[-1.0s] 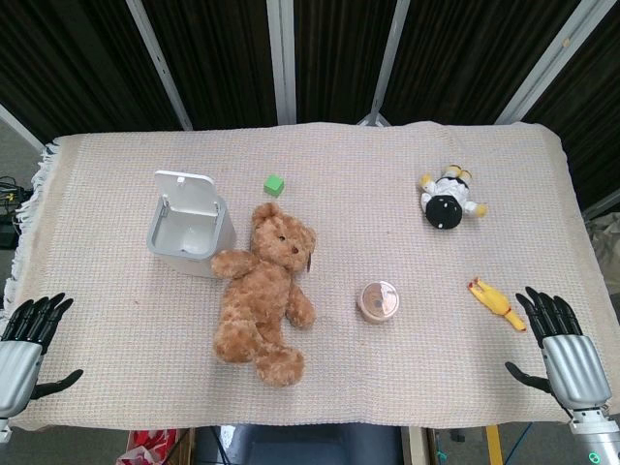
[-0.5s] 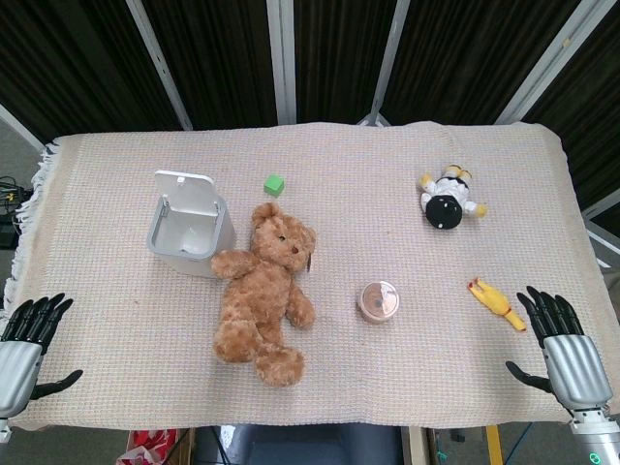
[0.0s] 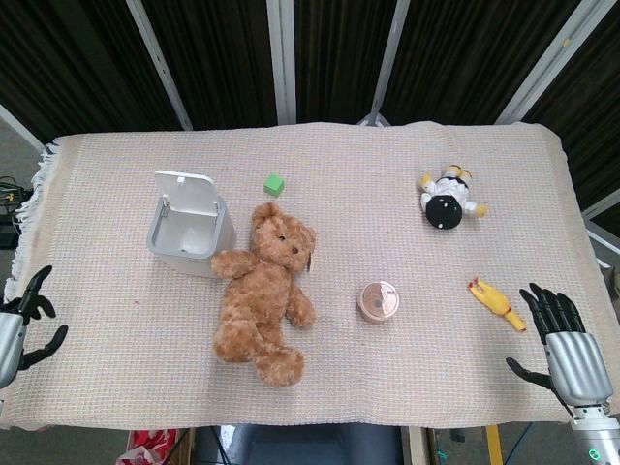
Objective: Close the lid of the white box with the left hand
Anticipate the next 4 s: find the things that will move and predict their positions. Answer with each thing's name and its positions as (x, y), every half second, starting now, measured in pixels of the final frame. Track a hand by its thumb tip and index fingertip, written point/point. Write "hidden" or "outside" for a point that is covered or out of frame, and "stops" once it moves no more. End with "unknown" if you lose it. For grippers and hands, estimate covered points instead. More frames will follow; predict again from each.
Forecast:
white hinged box lid: (187, 193) (187, 193) (187, 193) (187, 193) (187, 195) (186, 204) (186, 217) (186, 225) (186, 225)
left robot hand: (65, 326)/(50, 267) (81, 253)/(77, 199) (134, 207)/(139, 159) (172, 193)/(180, 153) (180, 201)/(191, 175) (170, 219)/(183, 198) (165, 240)/(178, 221) (169, 252)/(181, 236) (169, 255)/(182, 238)

